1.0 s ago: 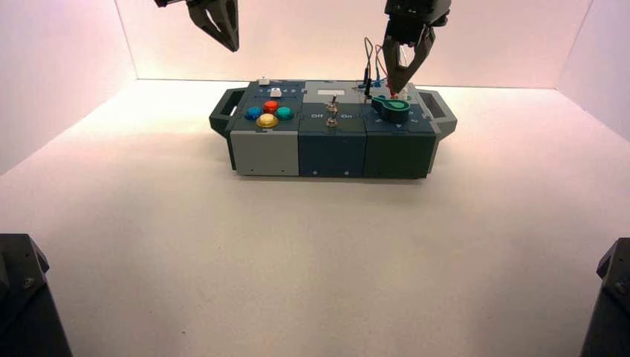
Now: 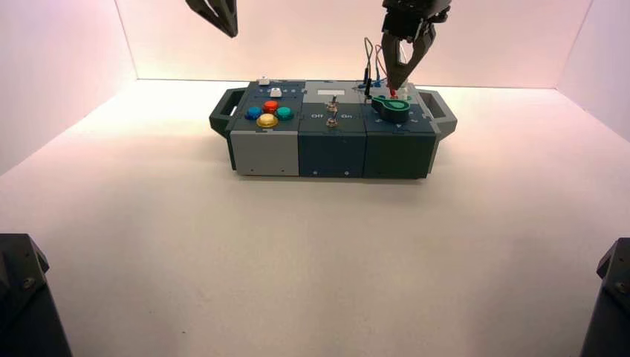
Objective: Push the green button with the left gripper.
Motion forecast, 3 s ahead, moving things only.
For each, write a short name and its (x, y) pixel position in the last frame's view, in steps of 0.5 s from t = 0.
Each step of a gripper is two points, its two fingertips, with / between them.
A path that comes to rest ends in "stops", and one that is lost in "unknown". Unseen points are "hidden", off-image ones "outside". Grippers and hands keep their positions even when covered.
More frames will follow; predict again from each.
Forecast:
robot's left gripper: (233, 27)/(233, 27) (249, 27)/(249, 27) (265, 57)/(265, 57) (279, 79)/(279, 79) (282, 101)/(282, 101) (283, 101)/(283, 101) (283, 76)/(283, 76)
robot's right gripper: (398, 79)/(398, 79) (425, 63)/(425, 63) (415, 27)/(416, 27) (402, 21)/(403, 21) (404, 18)/(404, 18) stops

